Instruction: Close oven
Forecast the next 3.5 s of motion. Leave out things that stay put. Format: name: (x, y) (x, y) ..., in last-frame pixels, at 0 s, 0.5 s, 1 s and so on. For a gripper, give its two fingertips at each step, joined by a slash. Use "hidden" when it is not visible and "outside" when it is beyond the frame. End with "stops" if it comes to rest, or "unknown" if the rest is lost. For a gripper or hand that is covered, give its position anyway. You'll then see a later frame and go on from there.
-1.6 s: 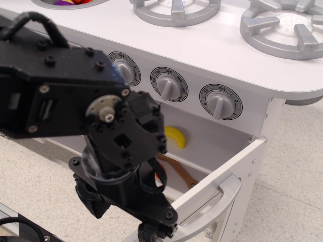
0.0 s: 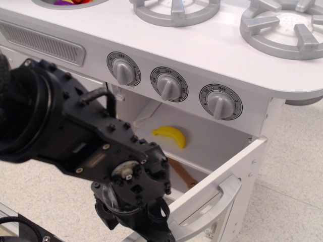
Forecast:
white oven door with window and handle: (194, 225) (180, 215) (173, 202) (170, 194) (170, 194) (171, 183) (175, 171) (179, 161)
black robot gripper: (111, 229)/(154, 241) (102, 187)/(145, 210) (108, 190)/(153, 212) (120, 204)/(166, 223) (140, 216)/(183, 228) (141, 190)/(181, 202) (145, 172)/(184, 181) (148, 158)/(186, 165)

